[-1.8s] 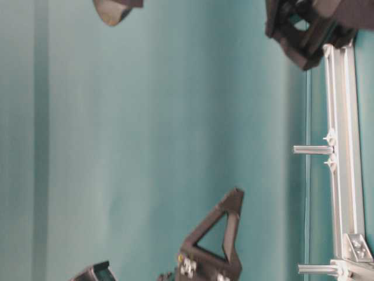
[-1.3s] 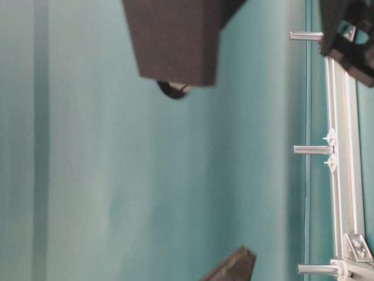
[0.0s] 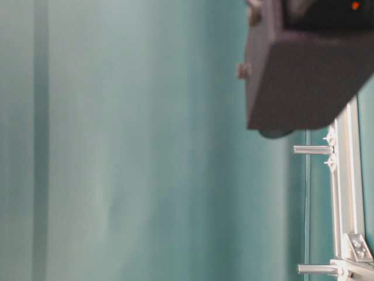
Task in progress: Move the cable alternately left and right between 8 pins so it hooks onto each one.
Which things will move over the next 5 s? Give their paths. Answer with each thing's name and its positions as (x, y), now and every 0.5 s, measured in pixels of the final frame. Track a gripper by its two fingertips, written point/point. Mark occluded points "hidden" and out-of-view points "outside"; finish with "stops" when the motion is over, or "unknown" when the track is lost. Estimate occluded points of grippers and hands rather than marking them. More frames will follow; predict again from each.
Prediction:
white flat cable: hidden hidden hidden (366, 73) (368, 111) (367, 149) hidden hidden hidden hidden (363, 248)
robot's right gripper: outside outside outside (359, 65)/(355, 51) outside/(371, 109) outside/(364, 178) outside outside outside outside (370, 254)/(365, 235)

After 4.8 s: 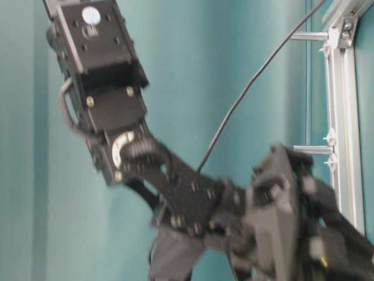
white flat cable: (372, 258) (350, 235) (355, 271) hidden (305, 277) (309, 272) (309, 259) (317, 246) (315, 225) (314, 219) (315, 217)
robot's right gripper: outside (335, 241)/(331, 226) outside outside outside outside/(296, 273) (292, 254)/(295, 241) (313, 231)/(316, 217) (312, 193)/(314, 178) (305, 169)/(304, 156) (310, 177)/(310, 164)

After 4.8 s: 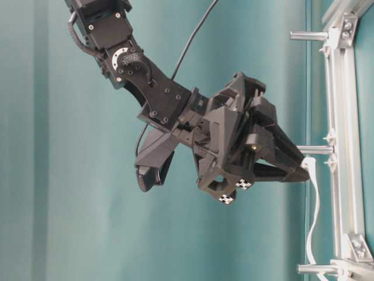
white flat cable: (313, 215) (317, 219) (321, 224) (325, 208) (318, 174) (309, 153) (305, 145) (307, 146) (313, 149) (317, 147) (319, 146)
robot's right gripper: (306, 177)/(306, 165) (311, 185)/(311, 173) (317, 192)/(317, 180) (336, 160)/(333, 150) (311, 89)/(308, 80) (285, 26)/(281, 18) (267, 32)/(261, 27) (268, 37)/(260, 34) (269, 44)/(260, 42) (296, 43)/(287, 41) (299, 24)/(297, 15)

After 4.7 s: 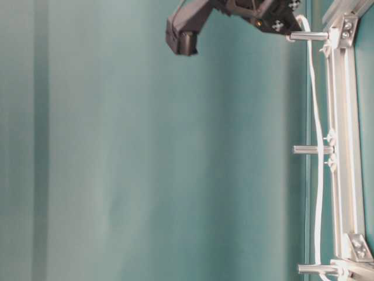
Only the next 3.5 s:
white flat cable: (318, 146) (319, 145) (320, 144) (321, 146) (323, 159) (325, 173) stops
robot's right gripper: (297, 32)/(290, 28) (301, 29)/(303, 18) (323, 15)/(327, 1) (326, 19)/(330, 5) (318, 24)/outside (274, 34)/(293, 6) (201, 17)/(228, 10) outside

